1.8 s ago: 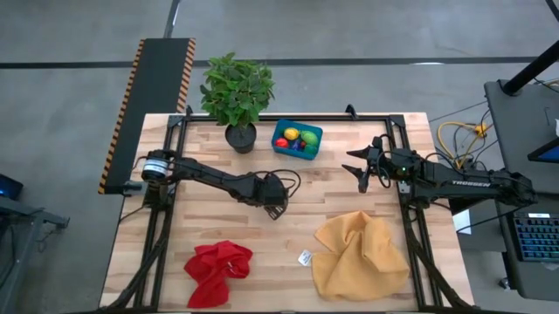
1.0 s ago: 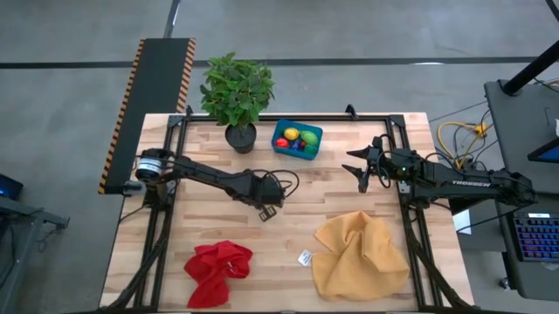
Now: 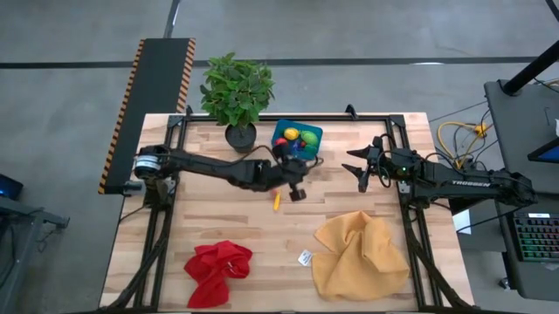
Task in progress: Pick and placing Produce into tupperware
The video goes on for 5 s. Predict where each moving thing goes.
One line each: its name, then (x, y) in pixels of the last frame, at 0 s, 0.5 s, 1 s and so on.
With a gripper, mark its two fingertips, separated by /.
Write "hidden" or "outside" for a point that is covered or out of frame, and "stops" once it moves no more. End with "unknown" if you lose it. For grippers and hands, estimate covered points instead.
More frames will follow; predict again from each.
robot's left gripper: (305, 165)/(305, 166) (299, 138)/(300, 139) (305, 136)/(306, 138) (306, 137)/(307, 139) (307, 138)/(309, 142) (307, 135)/(311, 146) (298, 163)/(297, 176) (280, 182)/(277, 194) (277, 184)/(274, 196) stops

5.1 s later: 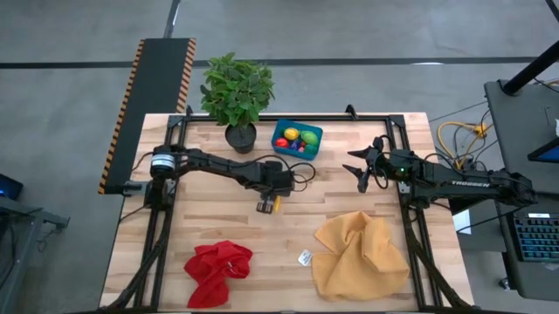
robot's left gripper: (275, 187)/(275, 191) (280, 174)/(280, 176) (308, 170)/(308, 171) (305, 147)/(305, 148) (301, 139)/(301, 141) (299, 136)/(300, 139) (299, 133)/(302, 143) (315, 167)/(314, 178) (294, 176)/(298, 186) (278, 189)/(285, 196) (273, 197)/(280, 204)

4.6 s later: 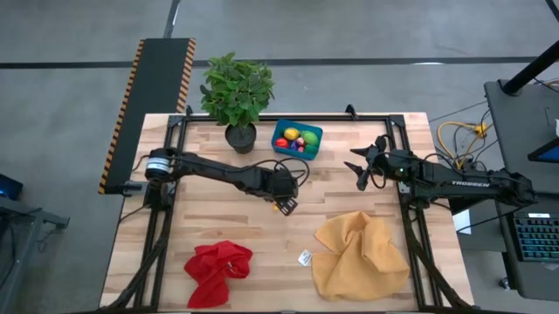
slim yellow toy vegetable: (277, 201) hidden hidden hidden hidden hidden hidden hidden hidden (300, 134) (300, 134)
robot's left gripper: (278, 191)/(285, 198) (272, 197)/(280, 204) (273, 197)/(280, 204) (276, 200)/(277, 201) (292, 195)/(292, 195) (309, 158)/(309, 158) (301, 140)/(301, 140) (302, 136)/(306, 144) (317, 156)/(318, 159) (287, 183)/(287, 183) (225, 185)/(225, 185)

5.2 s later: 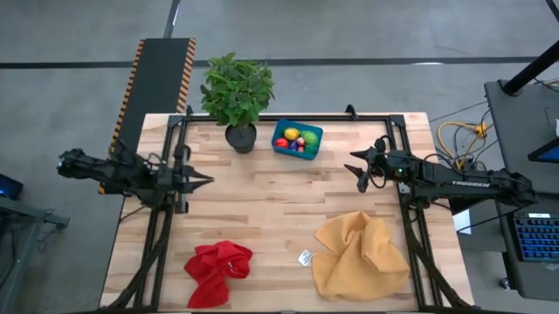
robot's left gripper: (218, 180)/(218, 181) (202, 168)/(202, 168) (214, 190)/(214, 190) (218, 189)/(218, 189) (219, 190)/(219, 190) (220, 191)/(220, 191) (220, 186)/(220, 186) stops
robot's right gripper: (344, 165)/(349, 155) (344, 164)/(349, 154) (344, 163)/(349, 153) (345, 184)/(343, 172) (353, 175)/(353, 174) stops

